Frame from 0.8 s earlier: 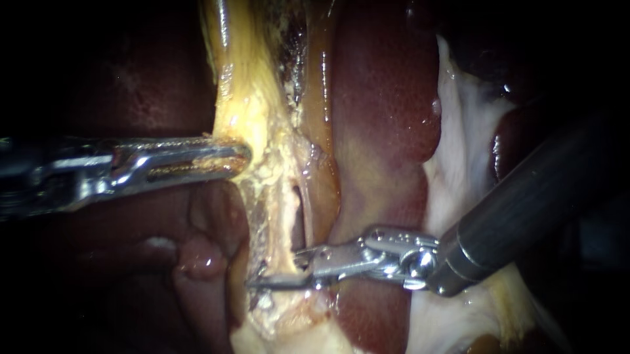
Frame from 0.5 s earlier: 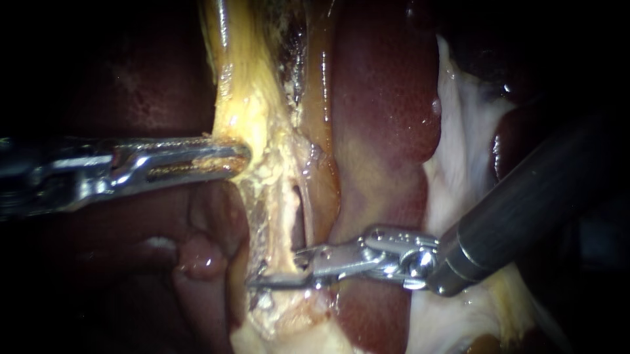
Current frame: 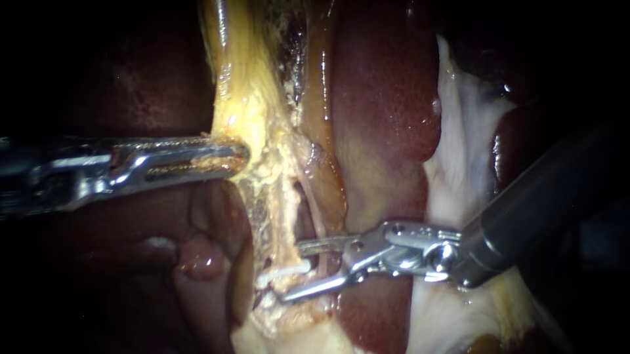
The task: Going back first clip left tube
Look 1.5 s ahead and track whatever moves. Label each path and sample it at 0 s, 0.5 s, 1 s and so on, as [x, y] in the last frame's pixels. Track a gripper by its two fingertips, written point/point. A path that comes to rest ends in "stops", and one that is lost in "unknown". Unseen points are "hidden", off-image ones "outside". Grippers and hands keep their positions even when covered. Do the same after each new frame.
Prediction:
yellow gallbladder with duct: [256, 122] [253, 121] [267, 119] [279, 117]
left gripper: [248, 152]/[243, 164] [244, 151]/[240, 163] [261, 146]/[257, 158] [275, 142]/[270, 153]
right gripper: [280, 298]/[276, 249] [348, 262]/[342, 199] [360, 249]/[353, 182] [370, 239]/[361, 169]

